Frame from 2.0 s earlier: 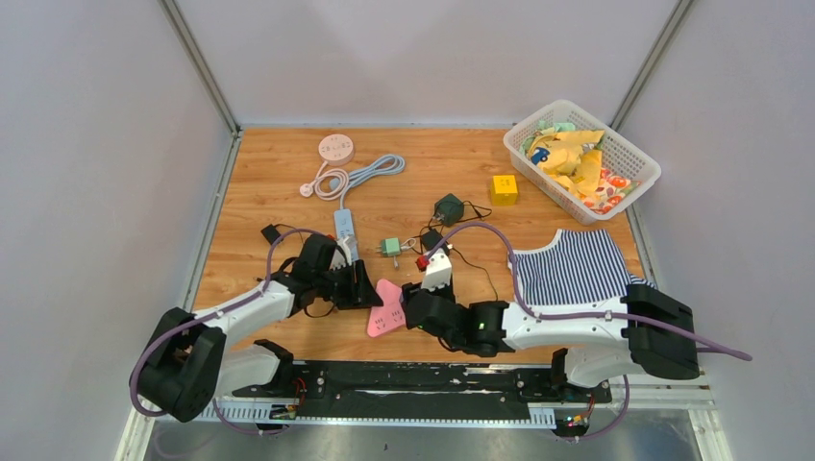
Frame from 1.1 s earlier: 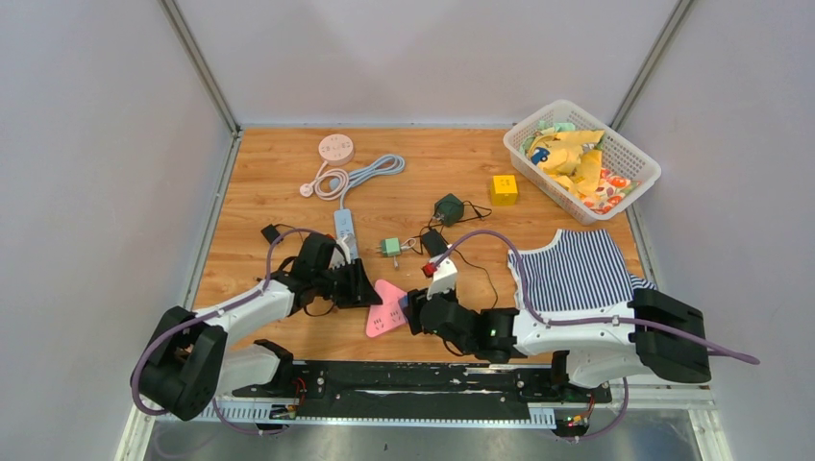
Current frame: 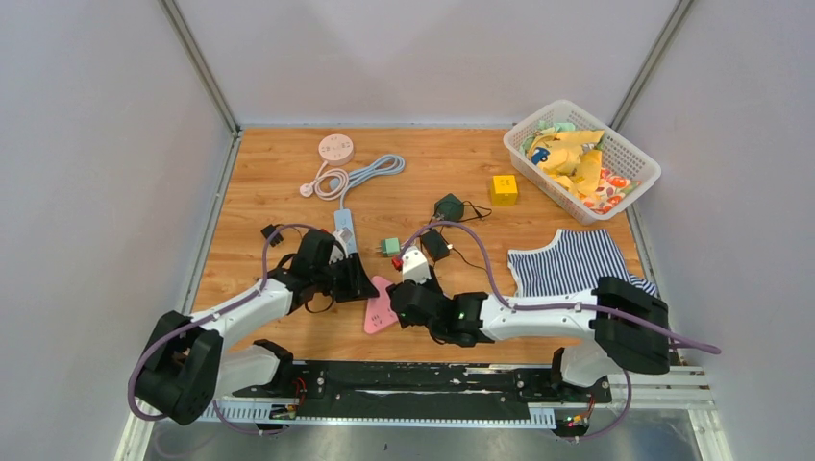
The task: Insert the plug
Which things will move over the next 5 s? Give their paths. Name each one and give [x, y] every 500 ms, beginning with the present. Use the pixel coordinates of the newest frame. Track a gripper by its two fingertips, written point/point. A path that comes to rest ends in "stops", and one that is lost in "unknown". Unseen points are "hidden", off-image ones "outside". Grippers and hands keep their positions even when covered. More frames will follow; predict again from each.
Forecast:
yellow cube adapter: [504, 190] [504, 190] [504, 190] [504, 190] hidden hidden [504, 190] [504, 190] [500, 190] [468, 200] [427, 255]
robot's left gripper: [369, 295]/[379, 293] [355, 278]/[371, 274] [344, 267]/[366, 263] [337, 268]/[370, 267] [337, 265]/[368, 269] [331, 259]/[362, 264] [329, 257]/[361, 263] [325, 255]/[357, 262] [326, 254]/[357, 262] [338, 260]/[367, 265] [357, 263]/[380, 260]
robot's right gripper: [399, 306]/[420, 295] [389, 300]/[409, 286] [388, 299]/[414, 279] [402, 267]/[435, 248] [470, 200]/[507, 195] [485, 195]/[518, 192] [489, 188]/[521, 186] [494, 184]/[514, 183] [494, 178]/[516, 176] [461, 197]/[483, 191] [423, 261]/[439, 242]

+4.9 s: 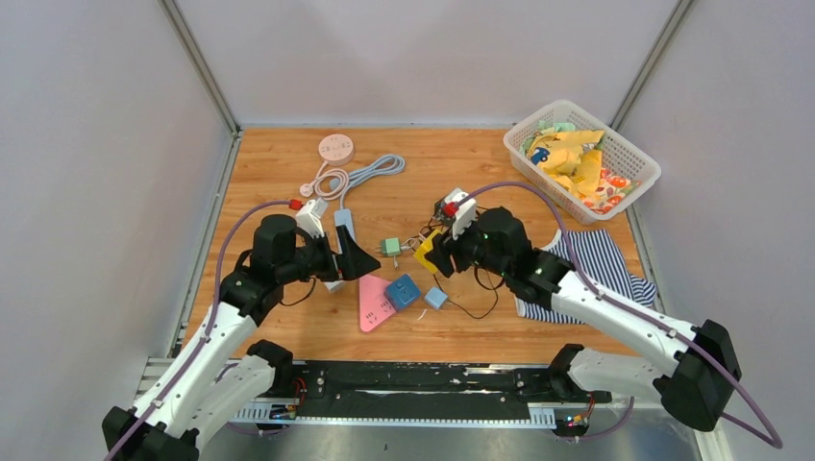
yellow cube adapter: [429, 252] [411, 272] [394, 275] [390, 271] [390, 263] [391, 255] [389, 251] [386, 249] [386, 252] [397, 253] [411, 252]
robot's left gripper: [355, 264]/[379, 262] [370, 262]/[386, 256] [380, 271]/[391, 262] [382, 270]/[389, 263] [383, 262]/[390, 254] [385, 256]/[389, 247] [386, 252]/[385, 240] [385, 250]/[382, 238] [384, 255]/[382, 240] [383, 263]/[386, 248] [373, 259]/[388, 247]
robot's right gripper: [427, 253]/[443, 236] [406, 282]/[417, 257] [386, 283]/[395, 258] [382, 280]/[392, 254] [381, 273]/[392, 248] [375, 272]/[394, 239] [378, 272]/[393, 241] [381, 267]/[393, 239] [382, 270]/[395, 244] [398, 266]/[416, 245] [412, 261]/[433, 245]

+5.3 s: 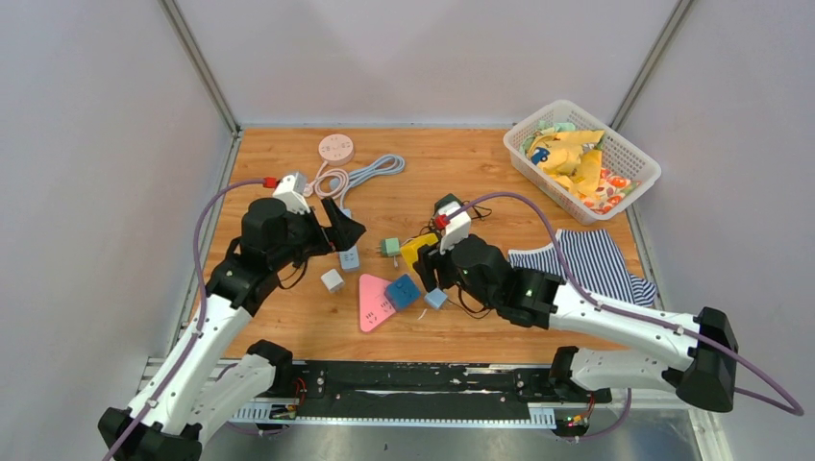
yellow cube adapter: [419, 252] hidden hidden [373, 302] hidden hidden hidden hidden hidden hidden hidden
robot's left gripper: [332, 230]/[363, 225] [312, 251]/[345, 246] [320, 257]/[349, 251] [334, 268]/[360, 260] [340, 277]/[362, 266] [344, 277]/[360, 267] [348, 283]/[362, 272] [350, 284]/[363, 274] [350, 286]/[363, 276] stops
robot's right gripper: [415, 263]/[437, 249] [383, 289]/[405, 272] [373, 307]/[394, 289] [369, 309]/[391, 292] [370, 311]/[392, 295] [364, 320]/[385, 304] stops

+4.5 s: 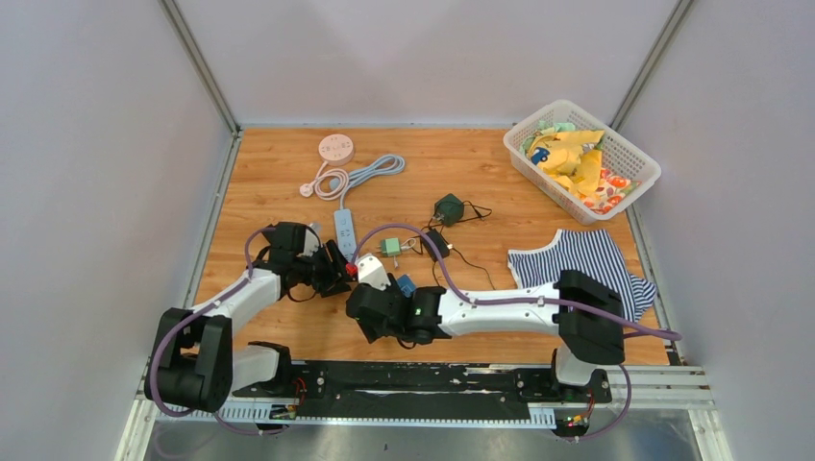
robot's left gripper: [351, 287]/[363, 277] [355, 291]/[365, 282] [356, 289]/[365, 281] [358, 291]/[367, 282] [356, 289]/[368, 277] [354, 288]/[367, 277] [355, 288]/[368, 276] [333, 250]/[360, 237] [306, 256]/[337, 241] [320, 281]/[342, 272] [321, 283]/[342, 274]
robot's right gripper: [366, 322]/[388, 308] [361, 325]/[381, 309] [361, 326]/[382, 310] [370, 323]/[389, 307] [372, 321]/[395, 300] [382, 304]/[389, 298] [392, 307]/[398, 302] [403, 287]/[431, 270] [417, 286]/[454, 266] [424, 286]/[460, 267] [426, 287]/[462, 267]

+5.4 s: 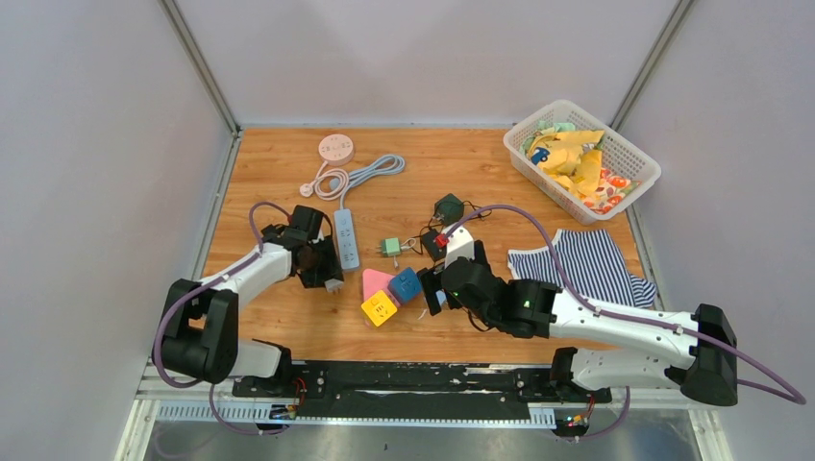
small white charger plug: [332, 280] [339, 271] [357, 257] [371, 267] [384, 290] [388, 294] [392, 293] [399, 289] [407, 283] [412, 283] [415, 282]
robot's left gripper: [326, 283]/[341, 277] [333, 271]/[347, 267] [354, 253]/[365, 257] [371, 262]/[376, 276] [387, 288]/[387, 307] [389, 290]/[388, 309] [388, 294]/[387, 312] [383, 276]/[386, 317] [366, 259]/[385, 288] [350, 253]/[379, 270] [336, 255]/[368, 271]
robot's right gripper: [425, 287]/[461, 268] [415, 291]/[449, 271] [402, 279]/[431, 259] [398, 296]/[412, 254] [394, 309]/[396, 268] [391, 314]/[389, 283] [387, 309]/[386, 289] [398, 303]/[400, 283] [405, 283]/[414, 268] [408, 283]/[420, 271] [410, 281]/[423, 271]

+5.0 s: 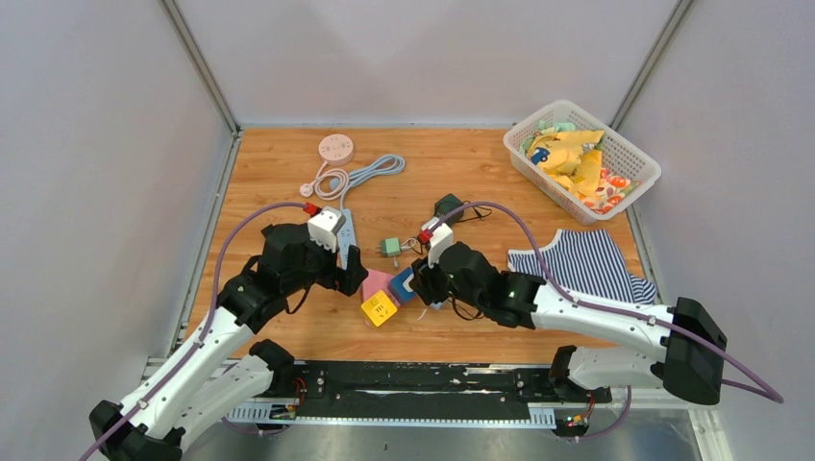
robot's left gripper: [336, 255]/[368, 271] [336, 257]/[368, 273] [338, 260]/[368, 274] [344, 263]/[370, 275] [349, 267]/[372, 277] [355, 272]/[375, 280] [363, 278]/[379, 283] [366, 282]/[380, 286] [370, 279]/[387, 285] [385, 278]/[399, 281] [387, 275]/[399, 278]
robot's right gripper: [411, 281]/[424, 271] [410, 281]/[423, 271] [408, 280]/[422, 270] [405, 281]/[419, 270] [402, 278]/[416, 268] [398, 276]/[412, 266] [402, 278]/[416, 269] [406, 282]/[421, 273] [406, 282]/[420, 271] [407, 283]/[421, 273] [416, 298]/[428, 287]

